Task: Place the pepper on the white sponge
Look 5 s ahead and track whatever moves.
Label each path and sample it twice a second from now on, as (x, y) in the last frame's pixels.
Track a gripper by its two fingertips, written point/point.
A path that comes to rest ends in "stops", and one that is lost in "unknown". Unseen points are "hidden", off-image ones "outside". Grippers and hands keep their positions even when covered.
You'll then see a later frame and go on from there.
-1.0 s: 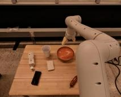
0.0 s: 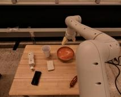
robot's right gripper: (63, 45)/(73, 43) (63, 45)/(73, 43) (63, 45)/(73, 43) (63, 46)/(73, 43) (65, 51)/(76, 48) (68, 64)/(80, 62) (71, 71)/(83, 71) (71, 71)/(83, 71) (71, 75)/(83, 74) (70, 80)/(83, 78) (68, 82)/(81, 81)

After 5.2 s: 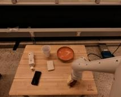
dark red pepper: (74, 81) (74, 81) (74, 81) (67, 77) (59, 74) (52, 69) (53, 66) (52, 65) (51, 65) stops
robot's right gripper: (68, 83)/(81, 81) (71, 83)/(77, 82) (73, 81)/(73, 81) (66, 78)/(67, 78) (57, 74)/(58, 74) (51, 71)/(52, 70) (52, 67)/(53, 67) (51, 67)/(52, 66) (50, 66)/(50, 65) (46, 67)/(53, 63) (45, 68)/(55, 61)

